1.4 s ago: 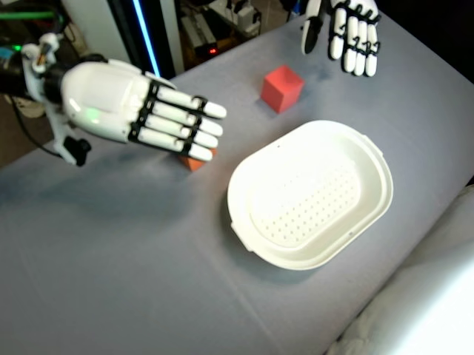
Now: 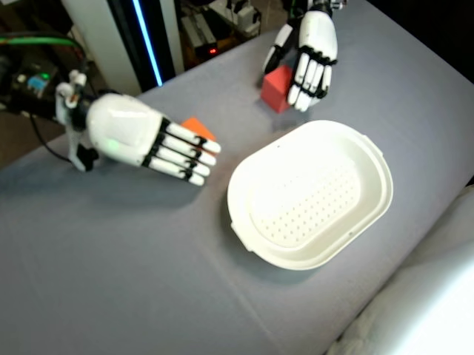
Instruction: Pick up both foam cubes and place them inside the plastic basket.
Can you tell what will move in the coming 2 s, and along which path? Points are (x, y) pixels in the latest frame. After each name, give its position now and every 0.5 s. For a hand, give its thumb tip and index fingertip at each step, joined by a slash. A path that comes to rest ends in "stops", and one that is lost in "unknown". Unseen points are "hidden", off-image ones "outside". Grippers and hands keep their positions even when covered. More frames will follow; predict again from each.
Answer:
orange foam cube: (195, 144) (206, 135) (245, 151) (272, 165) (279, 169)
red foam cube: (282, 89) (296, 83) (328, 109) (338, 139) (325, 156)
left robot hand: (178, 132)/(219, 148) (190, 124)/(229, 140) (229, 139)/(268, 157) (253, 138)/(300, 164) (256, 115)/(314, 154)
right robot hand: (266, 72)/(291, 103) (283, 66)/(303, 96) (313, 96)/(341, 125) (325, 108)/(376, 136) (321, 93)/(395, 118)

